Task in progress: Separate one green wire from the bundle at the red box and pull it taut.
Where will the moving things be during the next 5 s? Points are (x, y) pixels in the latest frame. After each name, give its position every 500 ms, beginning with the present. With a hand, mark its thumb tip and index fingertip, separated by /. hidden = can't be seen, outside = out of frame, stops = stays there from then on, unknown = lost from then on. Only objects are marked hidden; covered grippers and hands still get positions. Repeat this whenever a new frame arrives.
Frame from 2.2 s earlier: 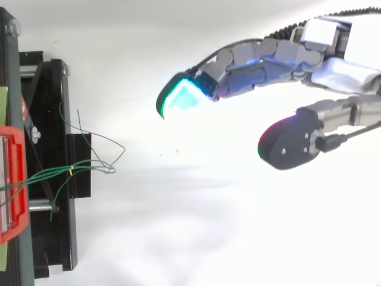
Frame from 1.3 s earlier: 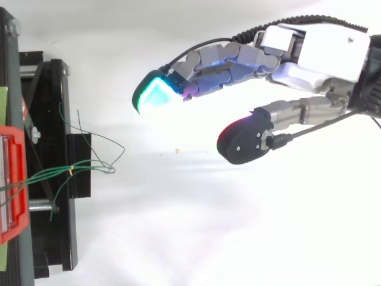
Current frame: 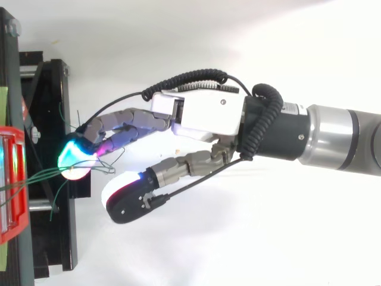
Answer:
green wire bundle: (69, 167) (69, 167) (69, 167) (73, 169) (80, 174) (88, 178) (89, 180) (89, 180) (93, 180) (99, 179) (105, 178)
five-fingered robot hand: (106, 203)/(72, 175) (102, 207)/(76, 173) (107, 199)/(82, 167) (106, 204)/(82, 171) (99, 213)/(83, 184) (92, 223)/(84, 198) (89, 219)/(89, 202) (86, 208)/(93, 200) (88, 206)/(95, 199) (94, 210)/(100, 199) (100, 214)/(104, 198)

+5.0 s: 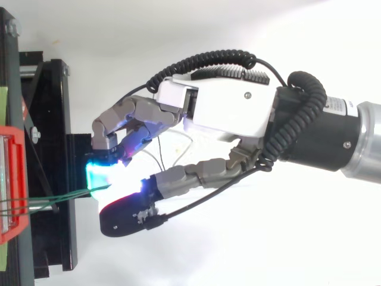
five-fingered robot hand: (100, 214)/(104, 198) (102, 205)/(111, 196) (112, 212)/(115, 194) (115, 211)/(118, 193) (115, 206)/(121, 191) (115, 201)/(124, 189) (121, 208)/(125, 189) (114, 200)/(124, 188) (111, 195)/(124, 187) (110, 191)/(124, 187) (109, 188)/(124, 186)

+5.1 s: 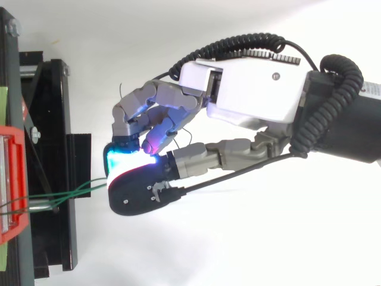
green wire bundle: (109, 172) (112, 171) (115, 171) (117, 171) (119, 171) (110, 182) (113, 167) (116, 165) (117, 167) (116, 171) (113, 170)
five-fingered robot hand: (109, 187)/(124, 186) (117, 202)/(125, 187) (119, 207)/(126, 187) (119, 204)/(127, 187) (118, 201)/(128, 187) (110, 182)/(127, 185) (115, 197)/(128, 185) (125, 206)/(131, 182) (127, 201)/(134, 179) (125, 191)/(136, 177) (130, 198)/(137, 177)

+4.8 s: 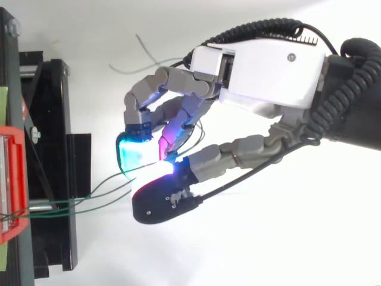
green wire bundle: (116, 167) (109, 175) (106, 172) (107, 177) (108, 174) (107, 183) (107, 182) (105, 183) (104, 185) stops
five-fingered robot hand: (132, 201)/(138, 177) (126, 194)/(137, 177) (121, 181)/(136, 173) (125, 186)/(137, 174) (127, 190)/(137, 174) (132, 200)/(137, 175) (123, 184)/(136, 175) (123, 183)/(137, 174) (124, 182)/(137, 173) (119, 184)/(133, 178) (125, 177)/(133, 181)

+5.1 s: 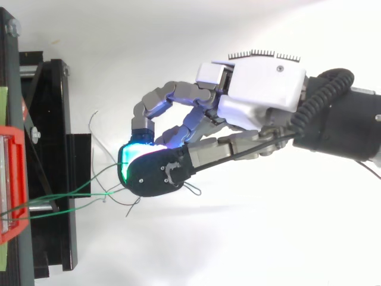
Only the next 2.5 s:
green wire bundle: (104, 188) (101, 187) (99, 191) stops
five-fingered robot hand: (127, 175)/(134, 181) (129, 178)/(130, 186) (127, 182)/(119, 191) (125, 187)/(116, 195) stops

